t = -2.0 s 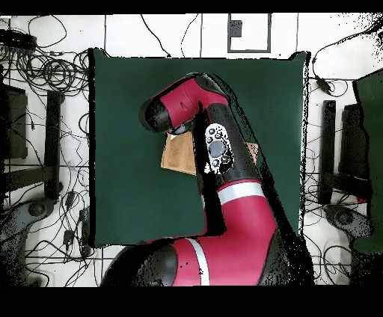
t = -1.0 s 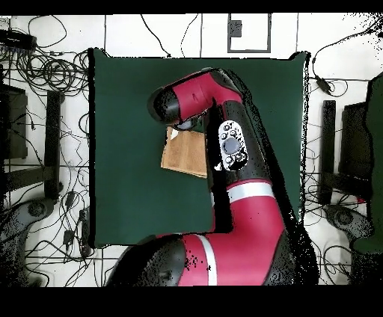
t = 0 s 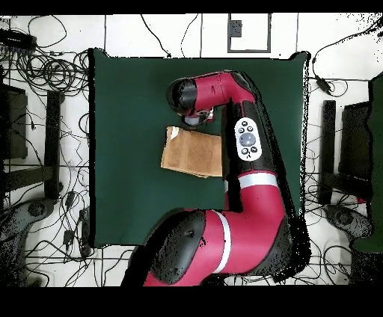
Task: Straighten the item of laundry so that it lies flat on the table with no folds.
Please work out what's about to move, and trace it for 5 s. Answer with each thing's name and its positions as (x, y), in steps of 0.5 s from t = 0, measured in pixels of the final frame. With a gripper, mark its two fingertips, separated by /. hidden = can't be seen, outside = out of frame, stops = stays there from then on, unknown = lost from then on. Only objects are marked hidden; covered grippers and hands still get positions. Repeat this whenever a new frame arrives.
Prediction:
tan folded towel: (209, 156) (209, 156) (209, 156) (209, 156) (209, 156) (209, 156) (205, 164) (202, 172) stops
gripper: (200, 120)/(211, 121) (200, 121)/(211, 123) (199, 122)/(209, 125) (198, 123)/(208, 127) (193, 124)/(202, 129) (186, 132)/(196, 137) (173, 150)/(183, 155) (169, 166)/(179, 169) (182, 163)/(193, 163) (184, 159)/(195, 157) (188, 158)/(198, 157)

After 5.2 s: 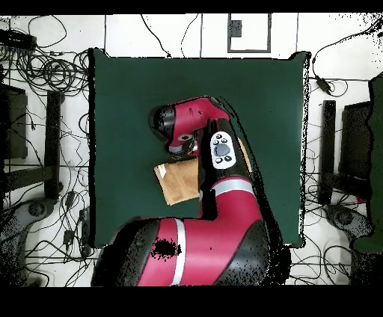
tan folded towel: (203, 171) (204, 172) (210, 174) (214, 177) (216, 182) (217, 185) (216, 186) (213, 187) (209, 188) (203, 189) (197, 190)
gripper: (188, 158)/(198, 157) (192, 159)/(203, 159) (209, 158)/(220, 159) (223, 161)/(234, 162) (226, 175)/(237, 177) (226, 183)/(237, 185) (224, 185)/(235, 187) (218, 189)/(230, 192) (211, 188)/(223, 191) (198, 187)/(209, 190) (185, 188)/(196, 192)

